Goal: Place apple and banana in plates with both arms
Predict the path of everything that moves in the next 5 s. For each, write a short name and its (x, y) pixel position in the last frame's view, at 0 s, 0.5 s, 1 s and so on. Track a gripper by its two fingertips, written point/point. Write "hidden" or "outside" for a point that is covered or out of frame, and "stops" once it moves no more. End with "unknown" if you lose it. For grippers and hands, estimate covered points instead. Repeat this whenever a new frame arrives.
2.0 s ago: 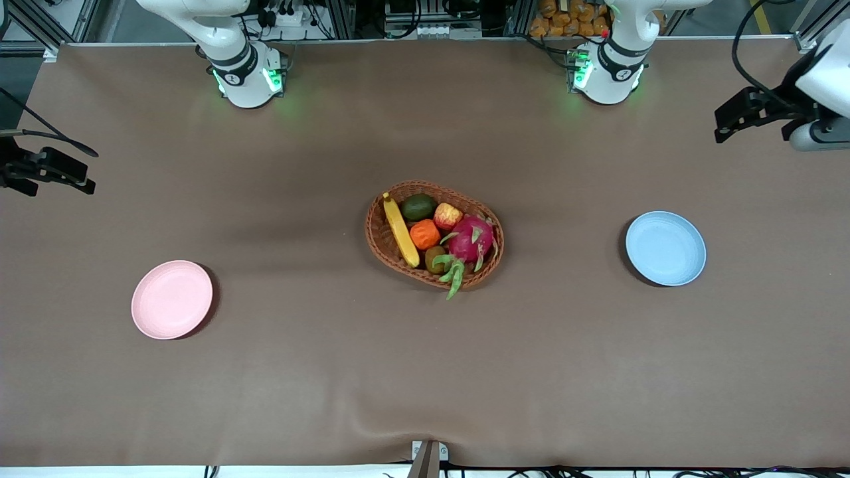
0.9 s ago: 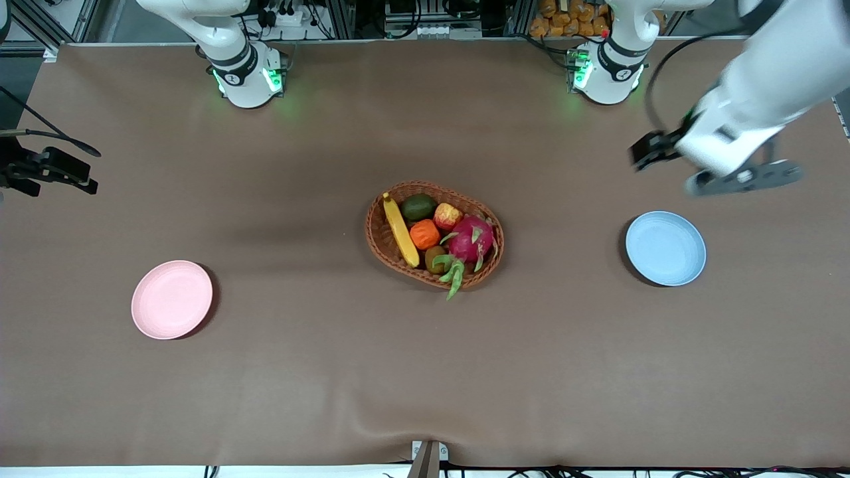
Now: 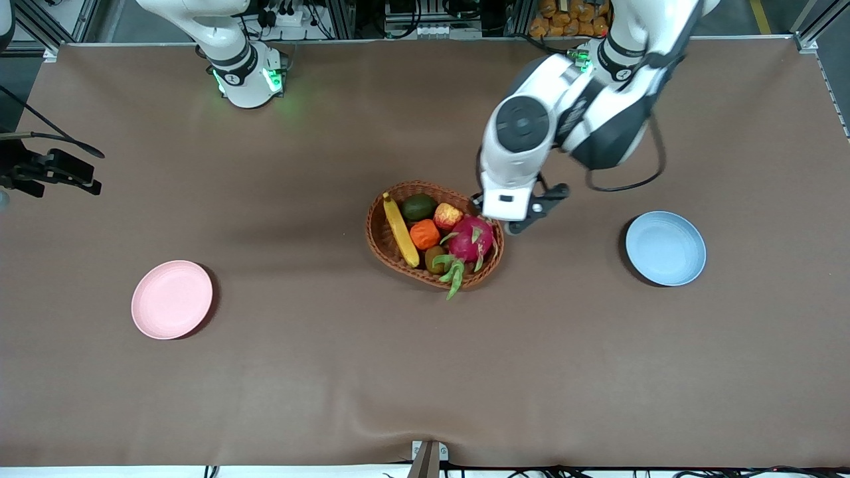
red apple: (448, 216) (448, 216) hidden hidden hidden hidden hidden hidden (603, 232) (663, 254) (676, 256)
robot's left gripper: (484, 209)/(517, 183) (450, 218)/(471, 188) (445, 226)/(461, 194) (446, 231)/(459, 200) (445, 233)/(458, 202) (448, 229)/(456, 208) (447, 228)/(456, 206) (486, 214)/(500, 190) (608, 254)/(627, 234) (665, 274)/(685, 258) (670, 268)/(689, 255)
robot's right gripper: (44, 192)/(97, 190) (106, 197)/(155, 189) (149, 190)/(194, 178) (168, 184)/(212, 170) (174, 183)/(218, 169) (138, 191)/(183, 180) (136, 187)/(182, 177) (169, 184)/(212, 171) (265, 186)/(306, 175) (322, 207)/(359, 197) (346, 211)/(381, 200)

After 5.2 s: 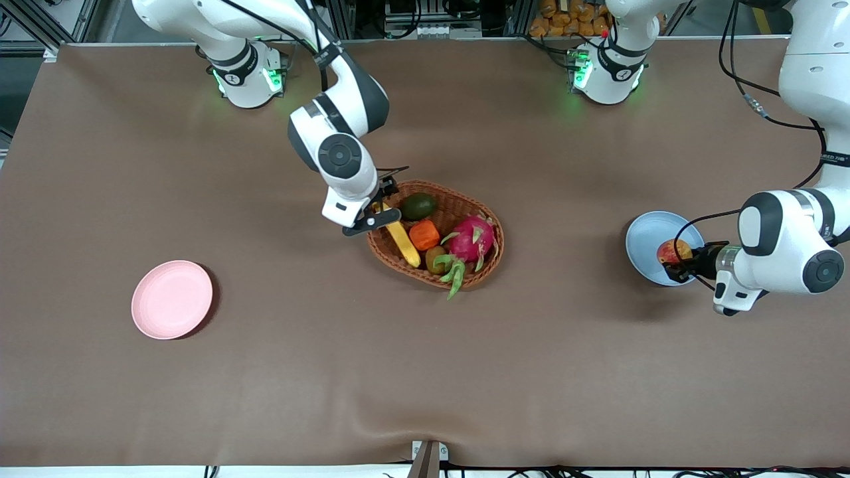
red apple: (675, 254) (649, 247) (645, 243) stops
yellow banana: (396, 232) (396, 232) (397, 233) (396, 234) (393, 232) (379, 227) (341, 220) (268, 245) (142, 279) (149, 287) (155, 295)
robot's left gripper: (668, 266)/(687, 254) (672, 271)/(701, 252) (705, 254)/(743, 233) (715, 213)/(764, 194) (729, 201)/(786, 189) (745, 184)/(804, 174) (735, 179)/(793, 170) stops
robot's right gripper: (351, 208)/(385, 196) (360, 207)/(385, 198) (365, 212)/(386, 205) (368, 212)/(384, 206) (373, 210)/(382, 207) (352, 194)/(361, 191) (327, 188)/(336, 185) (249, 221)/(258, 220) (109, 252)/(119, 253) (110, 273)/(119, 274) (124, 277)/(132, 278)

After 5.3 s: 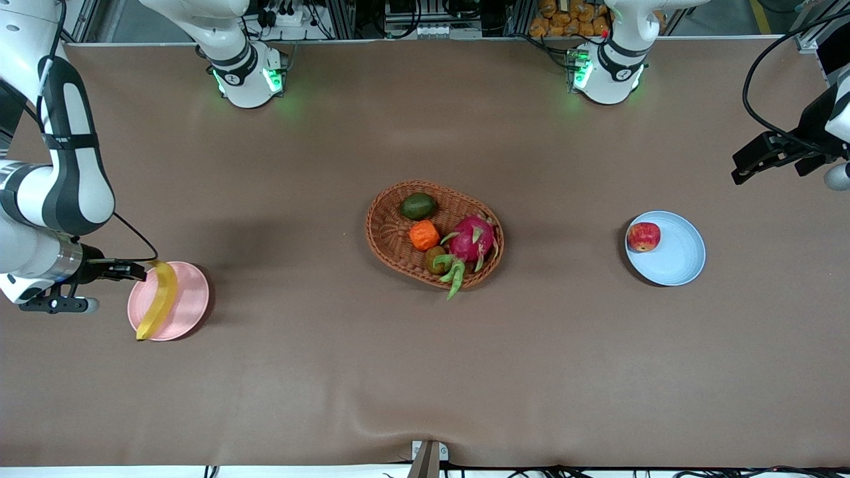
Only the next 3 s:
robot's left gripper: (737, 180)/(795, 171) (737, 180)/(795, 171) (736, 179)/(794, 170) (743, 172)/(802, 163) (743, 171)/(802, 162) (734, 164)/(794, 155) (731, 158)/(789, 150)
robot's right gripper: (118, 277)/(141, 277) (107, 276)/(145, 277) (57, 257)/(105, 255) (26, 185)/(79, 181) (18, 175)/(74, 174) (28, 182)/(82, 181) (27, 182)/(81, 182)

